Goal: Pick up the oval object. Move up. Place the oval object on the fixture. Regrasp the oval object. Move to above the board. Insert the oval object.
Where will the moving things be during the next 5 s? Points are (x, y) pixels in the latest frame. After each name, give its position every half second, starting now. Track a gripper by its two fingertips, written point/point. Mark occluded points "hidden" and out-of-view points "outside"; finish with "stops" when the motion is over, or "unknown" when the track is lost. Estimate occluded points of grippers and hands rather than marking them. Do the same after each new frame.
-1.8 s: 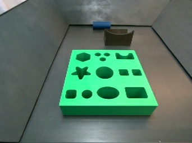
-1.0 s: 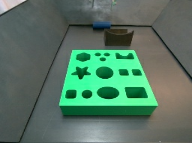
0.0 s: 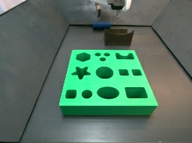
blue oval peg: (102, 25) (102, 25) (102, 25) (102, 26) (102, 26) (102, 27) (102, 26) (102, 28) (102, 25) (102, 20) (102, 11)
gripper: (114, 22)/(100, 18) (115, 22)/(103, 17) (112, 23)/(101, 17) (110, 29)/(102, 23) (109, 32)/(103, 25) (106, 32)/(103, 25) (106, 33)/(103, 26) (105, 31)/(104, 28) (104, 30)/(103, 27) (104, 23)/(103, 20) (105, 16)/(104, 13)

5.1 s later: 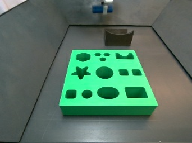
blue oval peg: (103, 9) hidden hidden hidden hidden hidden (119, 0) (119, 4) (119, 15) (119, 29) (119, 33)
gripper: (105, 13)/(104, 11) (106, 1)/outside outside outside outside (125, 0)/(116, 1) (125, 1)/(116, 2) (124, 5)/(116, 5) (122, 21)/(114, 21) (122, 34)/(114, 34) (126, 35)/(111, 35)

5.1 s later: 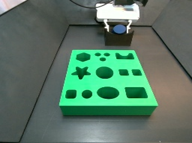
gripper: (127, 35)/(110, 34) (130, 23)/(112, 23) (133, 11)/(113, 11) (138, 1)/outside (138, 2)/outside (136, 1)/outside outside outside outside (131, 5)/(111, 4) (128, 18)/(110, 18)

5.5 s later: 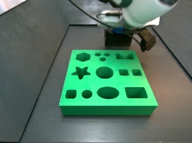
blue oval peg: (118, 33) (121, 23) (123, 12) (125, 1) hidden hidden hidden hidden hidden (96, 1) (101, 11)
gripper: (127, 29)/(109, 29) (123, 30)/(115, 30) (127, 16)/(119, 16) outside outside outside outside outside outside outside outside

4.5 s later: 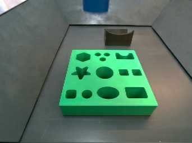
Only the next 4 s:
blue oval peg: (96, 1) (101, 11) (114, 26) (114, 52) (113, 69) (111, 78) (108, 80) (104, 86) (103, 90)
green board with shaped holes: (107, 80) (107, 80) (107, 80) (107, 80) (107, 80) (107, 80) (106, 80) (103, 79) (103, 79)
gripper: outside outside (126, 22)/(104, 21) (125, 48)/(105, 47) (123, 69)/(105, 68) (121, 75)/(104, 74) (119, 76)/(102, 75) (112, 85)/(97, 83) (111, 89)/(96, 87)

